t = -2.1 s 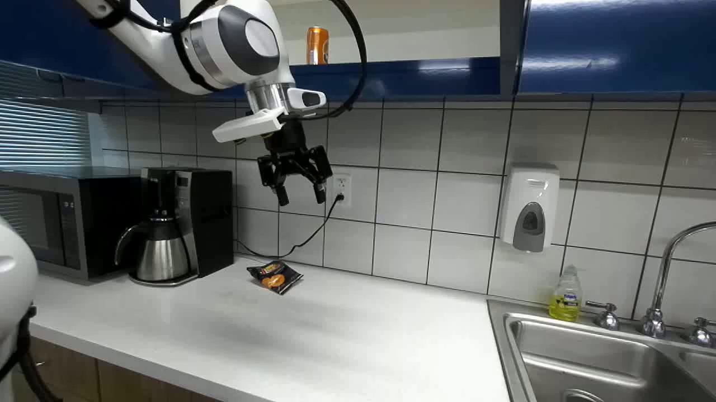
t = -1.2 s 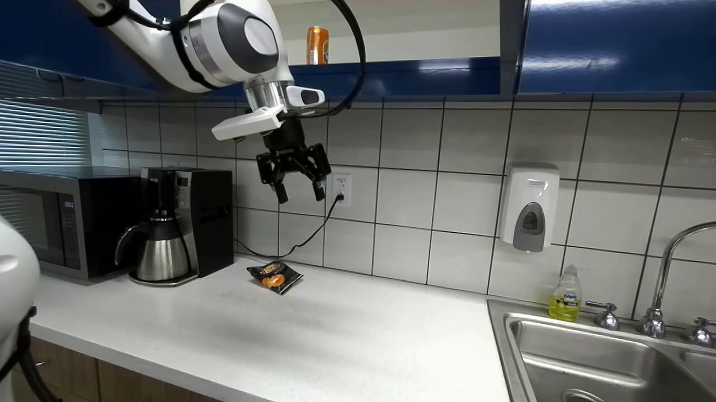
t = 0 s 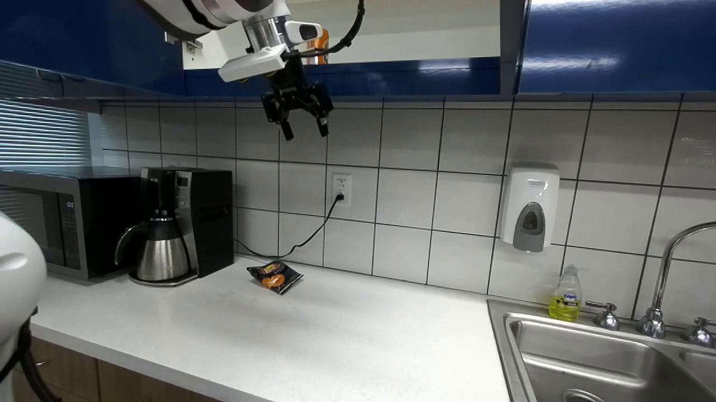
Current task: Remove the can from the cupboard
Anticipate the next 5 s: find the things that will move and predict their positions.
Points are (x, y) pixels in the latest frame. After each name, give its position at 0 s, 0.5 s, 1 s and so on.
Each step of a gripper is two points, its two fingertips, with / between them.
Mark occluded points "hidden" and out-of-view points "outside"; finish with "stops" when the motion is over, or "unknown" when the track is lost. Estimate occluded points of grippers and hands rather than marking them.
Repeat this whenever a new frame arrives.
gripper: (325, 135)/(292, 140) (323, 103)/(290, 109) (324, 75)/(292, 82) (323, 54)/(291, 61) (321, 39)/(290, 45) (321, 39)/(292, 43) (325, 42)/(298, 46) (325, 45)/(299, 49) (327, 50)/(301, 53) (329, 53)/(304, 55) (331, 55)/(306, 58)

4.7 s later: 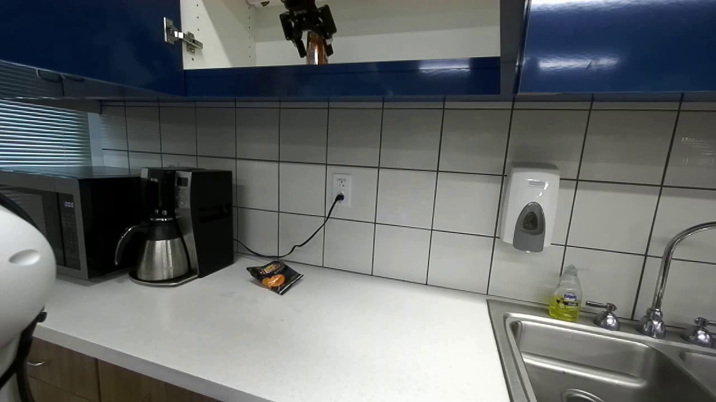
orange soda can: (318, 47) (318, 47) (318, 47) (317, 46) (315, 41) (314, 35) (308, 30) (299, 32) (288, 44) (280, 66) (271, 88)
gripper: (331, 54)/(305, 57) (330, 58)/(309, 60) (328, 60)/(311, 62) (328, 60)/(311, 61) (328, 52)/(311, 54) (326, 41)/(309, 44) (321, 34)/(304, 37) (311, 34)/(293, 38) (302, 44)/(283, 47) (293, 63)/(272, 66) (287, 95)/(266, 97)

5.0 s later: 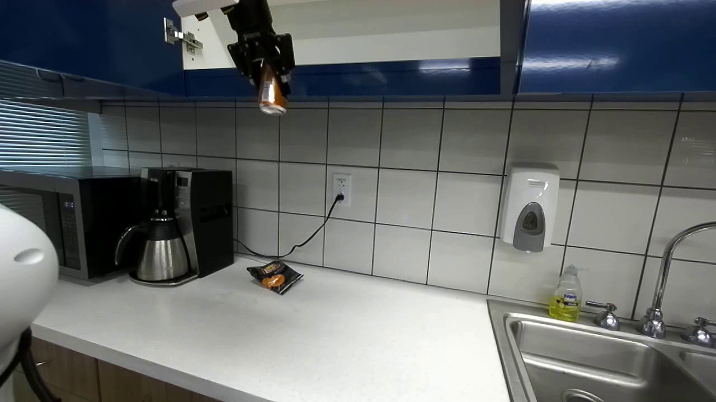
orange soda can: (271, 88) (274, 116) (277, 143) (284, 173) (287, 197) (287, 201) (287, 203) (285, 214) (285, 229) (287, 246) (288, 263)
gripper: (287, 95)/(266, 97) (289, 125)/(267, 126) (291, 149)/(270, 150) (298, 182)/(277, 182) (299, 205)/(279, 204) (300, 207)/(280, 206) (300, 208)/(280, 207) (299, 219)/(278, 218) (298, 236)/(277, 234) (298, 252)/(278, 250) (299, 269)/(279, 267)

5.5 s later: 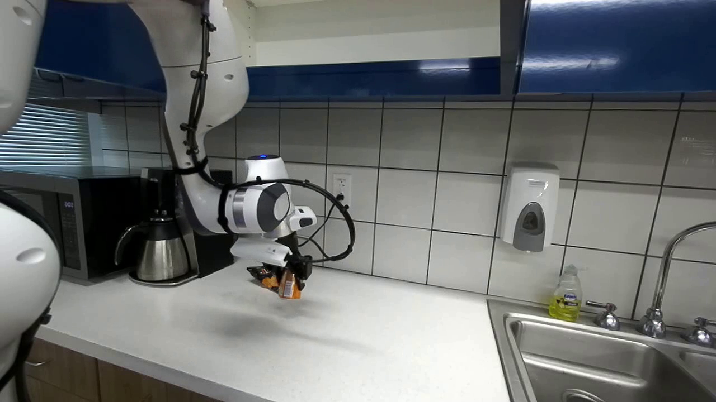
orange soda can: (290, 279) (292, 287) (293, 292) stops
gripper: (301, 287)/(282, 284) (303, 295)/(285, 291) (302, 300)/(285, 296) (301, 299)/(282, 294) (306, 298)/(281, 292) (307, 292)/(280, 287) (299, 284)/(270, 279) (293, 270)/(262, 267) (290, 262)/(258, 260) stops

